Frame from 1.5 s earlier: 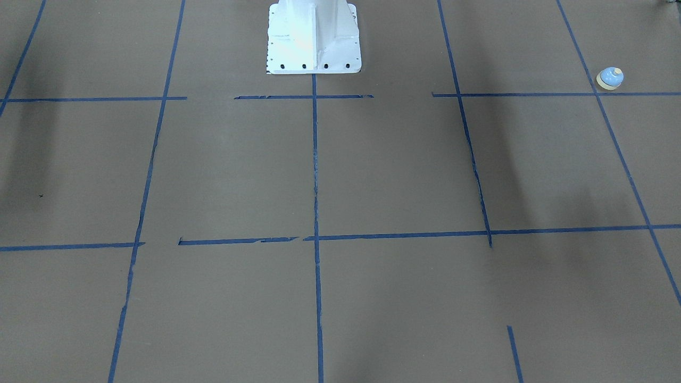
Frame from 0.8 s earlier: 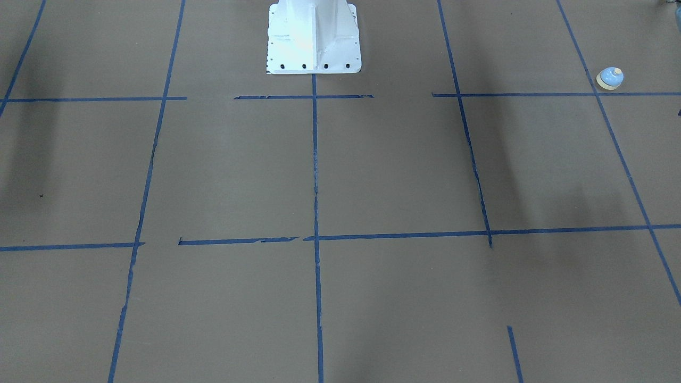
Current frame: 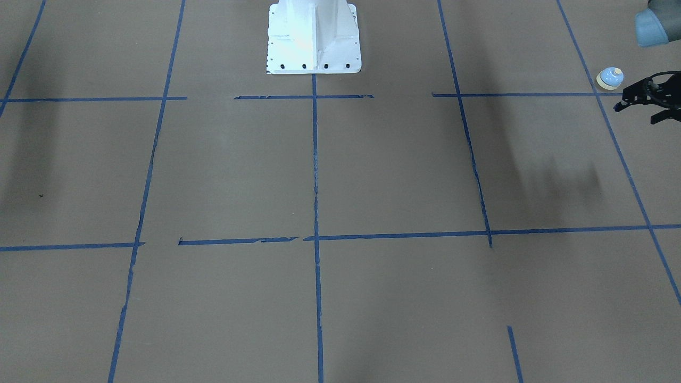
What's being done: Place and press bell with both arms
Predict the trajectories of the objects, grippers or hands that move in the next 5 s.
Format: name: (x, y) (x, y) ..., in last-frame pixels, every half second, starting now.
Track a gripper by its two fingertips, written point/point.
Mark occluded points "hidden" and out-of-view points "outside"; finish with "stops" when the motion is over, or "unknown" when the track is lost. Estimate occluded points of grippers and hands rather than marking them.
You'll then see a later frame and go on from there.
small blue bell: (610, 78) (610, 78) (610, 78) (610, 78) (607, 80) (604, 82) (601, 84) (562, 100) (480, 131) (397, 171) (360, 201)
robot's left gripper: (651, 121)/(619, 109) (635, 94)/(605, 85) (635, 80)/(605, 72) (632, 80)/(602, 74) (629, 79)/(600, 73) (624, 80)/(596, 73) (611, 86)/(590, 79) (577, 102)/(555, 98) (491, 131)/(469, 131) (407, 166)/(382, 171) (347, 211)/(321, 221)

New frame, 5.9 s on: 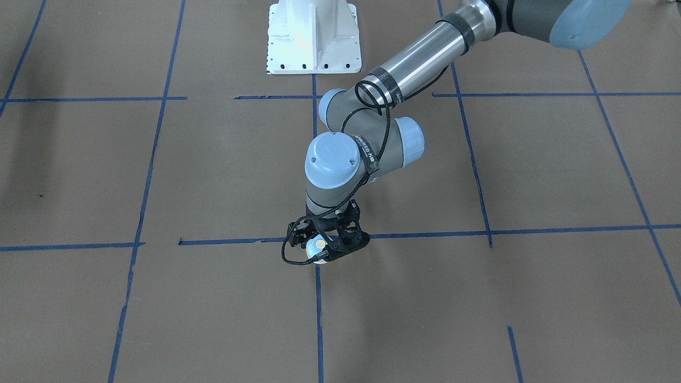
robot's left gripper: (340, 228)/(305, 242) (348, 233)/(310, 244) (419, 233)/(380, 237) (547, 208)/(507, 201) (670, 163)/(624, 155) outside outside stops
robot's right gripper: outside outside outside outside (108, 158)/(62, 173) (243, 182)/(198, 190) (327, 225)/(284, 227) (329, 245)/(321, 245) (323, 249)/(323, 249) (322, 249)/(322, 249) (333, 247)/(333, 247)

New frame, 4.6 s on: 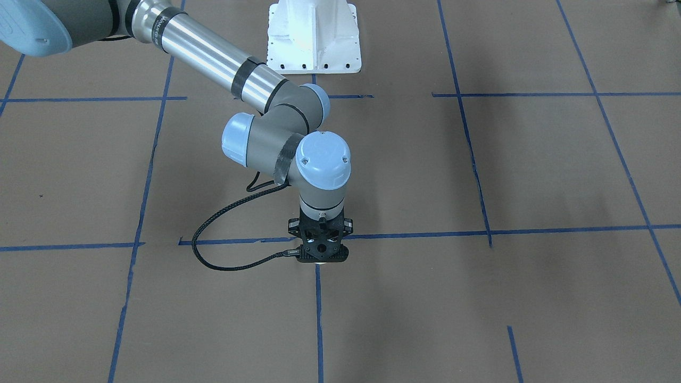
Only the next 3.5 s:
robot's right gripper: (323, 249)/(323, 249) (334, 246)/(334, 246) (299, 247)/(281, 248) (167, 218)/(120, 229) (23, 172)/outside outside outside outside

